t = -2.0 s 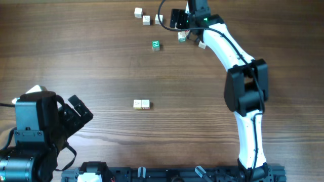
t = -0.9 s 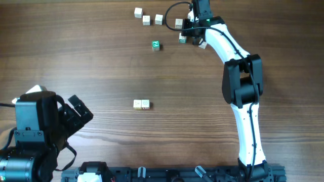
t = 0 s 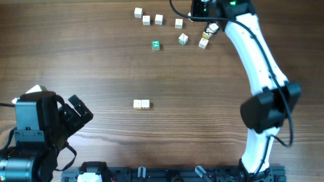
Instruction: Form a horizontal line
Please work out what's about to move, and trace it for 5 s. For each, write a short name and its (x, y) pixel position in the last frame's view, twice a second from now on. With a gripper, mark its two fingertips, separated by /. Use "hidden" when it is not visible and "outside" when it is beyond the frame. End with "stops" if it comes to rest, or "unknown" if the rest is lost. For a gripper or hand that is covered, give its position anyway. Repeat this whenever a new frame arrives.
red letter M block: hidden (182, 65) (164, 93) (160, 100) (160, 101) stops
right gripper: (196, 18)/(207, 22) (177, 64)/(188, 66) (159, 92)/(170, 94) (155, 98)/(166, 101) (154, 98)/(166, 102) (155, 97)/(167, 102) (155, 98)/(166, 102) (154, 99)/(165, 103) (155, 98)/(165, 103) (164, 96)/(170, 101) (163, 99)/(169, 103)

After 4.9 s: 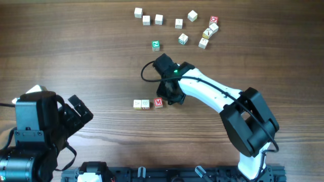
right gripper: (164, 99)/(169, 103) (163, 101)/(167, 105) (163, 101)/(167, 105) (162, 101)/(166, 104) (161, 99)/(166, 103) (162, 100)/(166, 103) (162, 101)/(166, 104) (160, 101)/(164, 104) (159, 102)/(163, 105) stops

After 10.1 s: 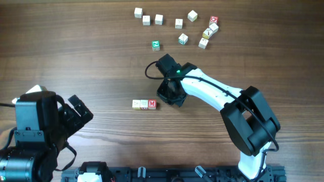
right gripper: (164, 100)/(168, 103) (166, 100)/(171, 104) (167, 100)/(171, 104) (167, 100)/(171, 104) (166, 100)/(170, 103) (159, 101)/(164, 104) (158, 101)/(162, 104) stops

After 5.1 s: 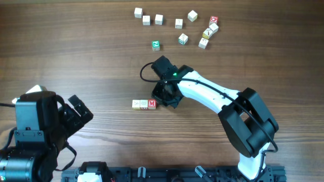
right gripper: (157, 101)/(160, 104) (155, 102)/(158, 105) (173, 97)/(178, 101) (202, 76)/(208, 80) (262, 83)/(270, 89) (294, 132)/(301, 141) (289, 153)/(296, 167) (286, 155)/(294, 169) (294, 147)/(302, 162) (296, 97)/(312, 112) (277, 85)/(298, 92)

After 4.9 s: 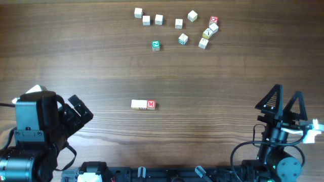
left gripper: (57, 105)/(74, 96) (57, 105)/(74, 96) (57, 105)/(74, 96) (57, 105)/(74, 96) (57, 105)/(74, 96) (55, 114)/(76, 101) (55, 121)/(82, 105) (67, 104)/(95, 94) (76, 96)/(104, 92) (83, 96)/(112, 95) (84, 96)/(114, 96)
right gripper: (279, 85)/(299, 92) (269, 86)/(289, 94) (258, 86)/(279, 97) (254, 87)/(278, 97) stops

